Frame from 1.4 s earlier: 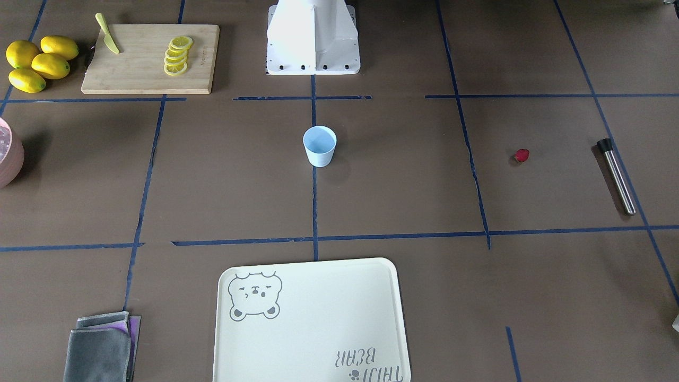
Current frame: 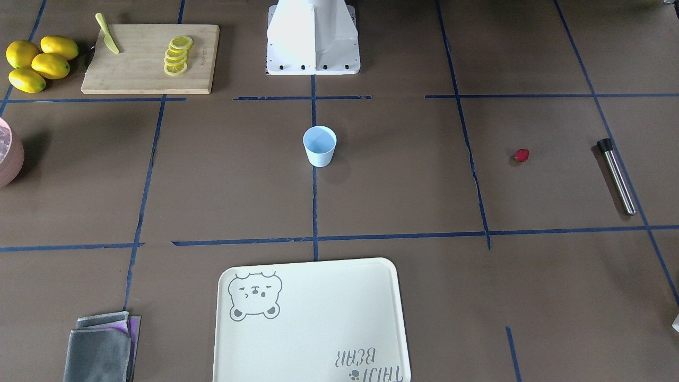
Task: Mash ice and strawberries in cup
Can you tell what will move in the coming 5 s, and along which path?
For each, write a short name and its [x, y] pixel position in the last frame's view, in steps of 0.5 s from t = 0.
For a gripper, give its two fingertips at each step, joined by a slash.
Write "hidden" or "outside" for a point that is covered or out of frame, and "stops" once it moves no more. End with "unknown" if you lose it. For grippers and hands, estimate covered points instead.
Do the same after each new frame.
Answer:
clear ice cube: hidden hidden hidden hidden hidden hidden hidden hidden [20, 126] [138, 122] [256, 118]
robot's right gripper: outside outside outside outside outside outside outside outside [16, 124]/[5, 124] [152, 126]/[142, 127] [287, 116]/[277, 115]

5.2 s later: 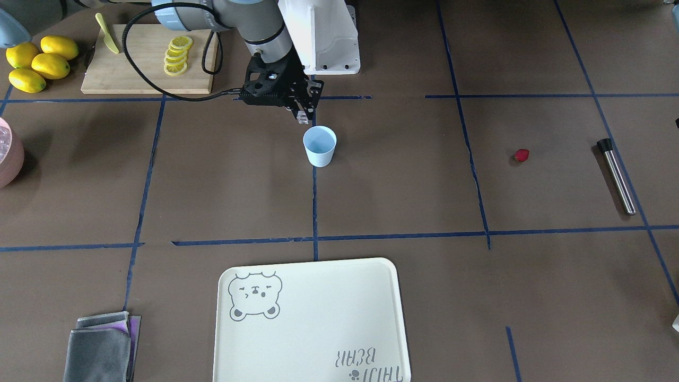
clear ice cube: [302, 117] [309, 130] [316, 143] [319, 150] stops
robot's right gripper: [309, 118]/[299, 117] [325, 130]/[315, 129] [331, 130]/[310, 128] [259, 139]/[232, 135] [83, 143]/[51, 143] outside outside outside outside outside outside

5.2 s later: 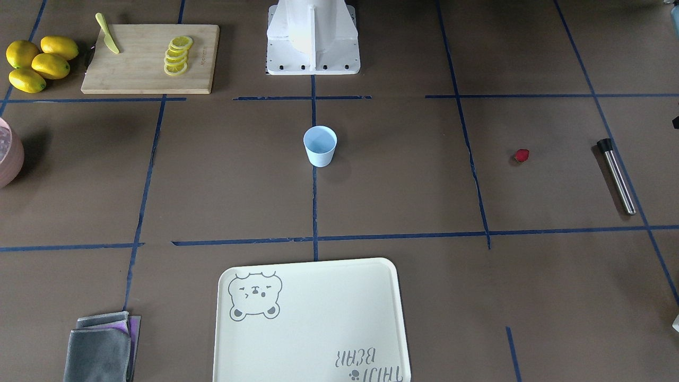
clear ice cube: hidden hidden hidden hidden [177, 143] [233, 138] [297, 132] [307, 131] [315, 131] [317, 138] [319, 144]
robot's right gripper: outside outside outside [13, 153]/outside [155, 146]/[143, 147] [265, 137]/[254, 137] [303, 132]/[291, 132] [316, 130]/[304, 130] [321, 133]/[308, 133] [327, 135]/[303, 134] [303, 139]/[269, 138]

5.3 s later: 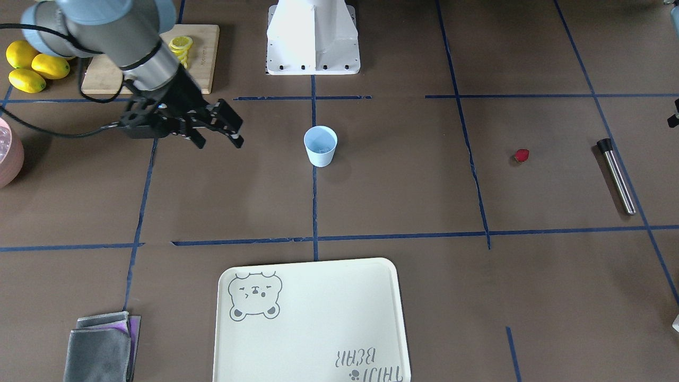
robot's right gripper: [236, 145]/[201, 146] [99, 146]/[62, 151] [3, 141]/outside outside outside outside outside outside outside outside outside

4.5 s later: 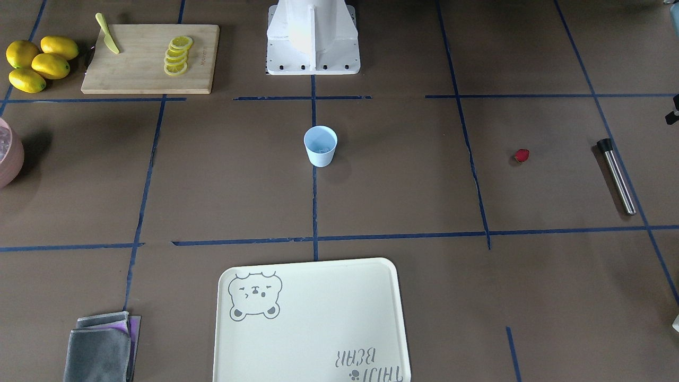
clear ice cube: hidden hidden hidden hidden [282, 131] [295, 132] [307, 133] [320, 135] [321, 146] stops
robot's left gripper: outside/[668, 122] outside/[668, 122] outside/[668, 121] outside/[667, 121] outside/[667, 122] outside/[667, 122] outside/[667, 122] outside/[667, 122] outside/[664, 123] [632, 144]/[597, 138] [555, 154]/[522, 152]
robot's right gripper: outside outside [2, 148]/outside [149, 139]/[141, 137] [298, 132]/[290, 131] [335, 132]/[327, 130] [327, 134]/[319, 132] [323, 135]/[309, 132] [313, 129]/[285, 123] [221, 144]/[191, 137] [180, 151]/[149, 146]

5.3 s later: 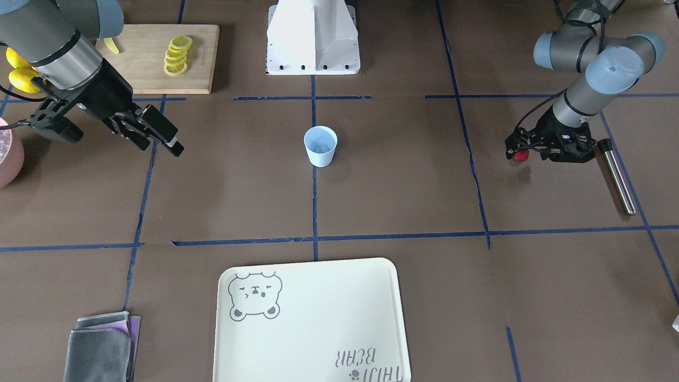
red strawberry: [521, 155] [521, 155] [516, 154] [499, 151] [483, 147] [431, 141] [369, 135] [322, 133] [322, 142] stops
robot's left gripper: [540, 158]/[508, 157] [536, 162]/[506, 161] [532, 162]/[507, 161] [525, 161]/[514, 161] [498, 153]/[487, 152] [400, 143]/[389, 142] [339, 140]/[328, 139] [323, 136]/[312, 135] [331, 140]/[311, 137] [382, 151]/[358, 149] [508, 165]/[483, 161]
robot's right gripper: [179, 153]/[147, 147] [179, 154]/[147, 148] [180, 154]/[148, 148] [181, 154]/[149, 148] [179, 155]/[147, 149] [169, 159]/[137, 153] [168, 161]/[136, 155] [169, 161]/[137, 155] [167, 162]/[135, 156] [125, 177]/[92, 171] [59, 195]/[22, 189]

